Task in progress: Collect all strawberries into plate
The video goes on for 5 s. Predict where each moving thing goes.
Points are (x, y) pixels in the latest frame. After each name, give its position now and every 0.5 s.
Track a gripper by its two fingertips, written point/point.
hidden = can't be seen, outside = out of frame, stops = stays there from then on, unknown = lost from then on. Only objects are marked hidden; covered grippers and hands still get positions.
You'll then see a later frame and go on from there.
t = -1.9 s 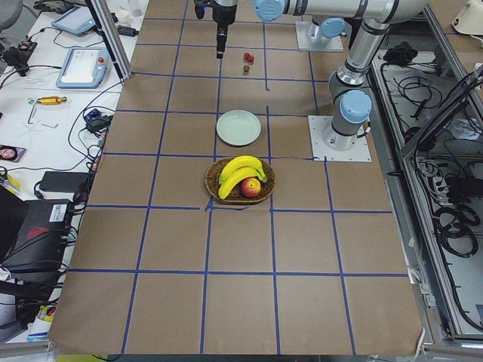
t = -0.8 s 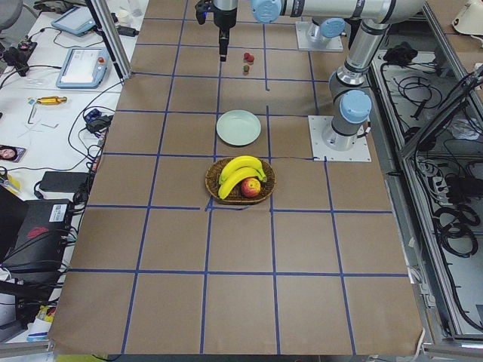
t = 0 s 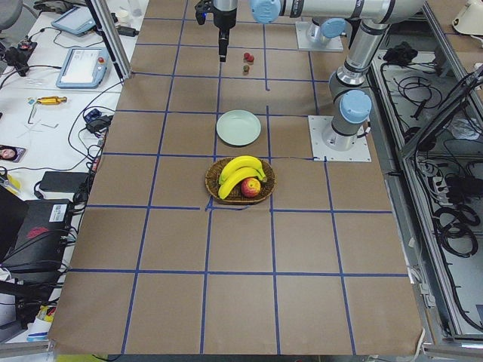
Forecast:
red strawberry: (246, 69) (246, 69) (246, 69) (246, 69) (246, 69) (246, 69) (244, 71) (241, 77) (237, 83) (237, 89) (237, 93)
robot's right gripper: outside (232, 24)/(231, 13) (237, 50)/(234, 38) (248, 65)/(244, 55) (250, 71)/(245, 61) (249, 70)/(246, 65) (245, 69)/(244, 65) (242, 73)/(240, 69) (240, 85)/(238, 82) (238, 84)/(235, 76) (237, 60)/(233, 48)

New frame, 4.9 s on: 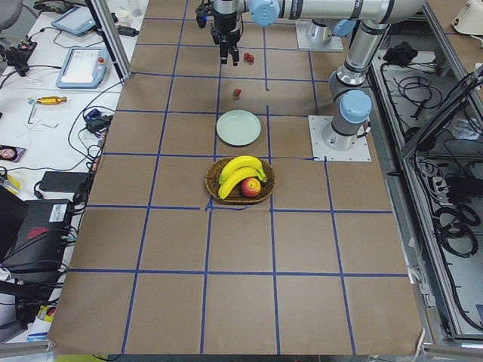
red strawberry: (247, 56) (247, 56) (247, 56) (247, 56) (245, 55) (243, 55) (239, 58) (232, 65) (232, 73) (231, 80) (231, 87)
robot's right gripper: (235, 66)/(232, 54) (240, 52)/(238, 39) (239, 53)/(243, 41) (242, 59)/(248, 49) (241, 61)/(246, 55) (243, 60)/(245, 58) (234, 55)/(236, 52) (229, 70)/(231, 67) (231, 83)/(232, 80) (231, 81)/(234, 73) (244, 68)/(246, 56)

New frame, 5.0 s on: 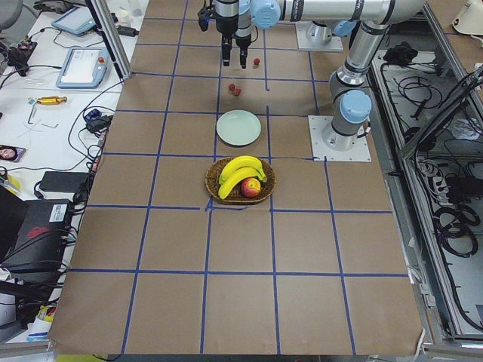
red strawberry: (257, 62) (257, 62) (257, 62) (256, 62) (251, 61) (247, 61) (244, 68) (242, 77) (239, 85) stops
robot's right gripper: (244, 68)/(246, 56) (255, 64)/(255, 51) (257, 65)/(257, 53) (257, 67)/(257, 57) (256, 66)/(257, 61) (249, 64)/(249, 60) (242, 75)/(243, 71) (243, 86)/(244, 82) (241, 85)/(243, 79) (233, 51)/(237, 42) (230, 6)/outside

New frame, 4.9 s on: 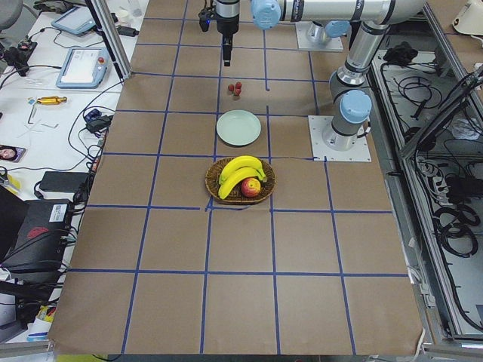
robot's left gripper: (227, 67)/(228, 52) (228, 67)/(229, 53) (228, 67)/(229, 52) (228, 67)/(229, 52) (229, 67)/(229, 52) (230, 71)/(231, 56) (234, 82)/(233, 68) (237, 91)/(237, 79) (237, 97)/(238, 86) (238, 99)/(239, 90) (238, 98)/(239, 93)
robot's right gripper: (229, 16)/(232, 5) outside outside outside outside stops

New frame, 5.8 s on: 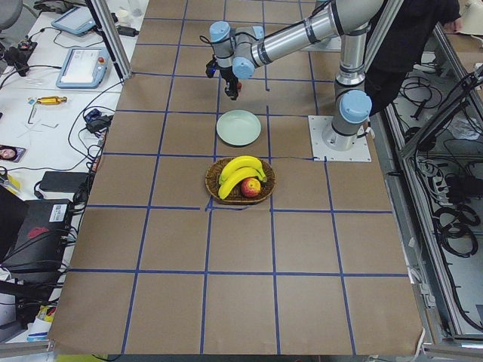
red strawberry: (233, 96) (239, 115) (241, 117) stops
red strawberry: hidden hidden hidden (231, 87) (231, 87) (230, 89) (229, 92) (228, 95) (228, 102) (230, 114) (232, 126)
robot's left gripper: (235, 102)/(236, 97) (240, 122)/(242, 117) (236, 124)/(240, 114) (226, 104)/(227, 92) (226, 94)/(225, 83) (229, 95)/(228, 85) (232, 95)/(231, 90) (228, 95)/(228, 91) (226, 108)/(227, 104) (234, 123)/(235, 118) (231, 121)/(233, 110)

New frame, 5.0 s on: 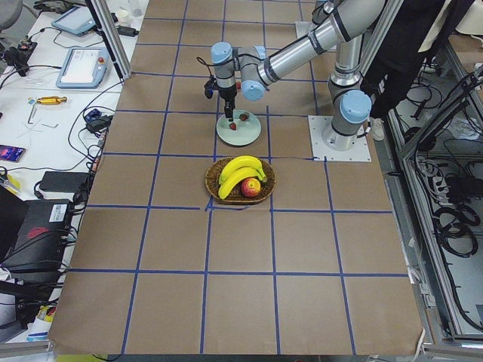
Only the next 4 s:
red strawberry: (239, 85) (239, 85) (239, 85) (239, 85) (239, 85) (237, 86) (238, 94) (243, 112) (246, 126)
robot's left gripper: (231, 121)/(233, 110) (227, 99)/(227, 86) (235, 88)/(233, 77) (240, 92)/(237, 82) (240, 92)/(238, 85) (238, 89)/(237, 84) (239, 97)/(239, 93) (246, 118)/(247, 114) (248, 133)/(249, 128)

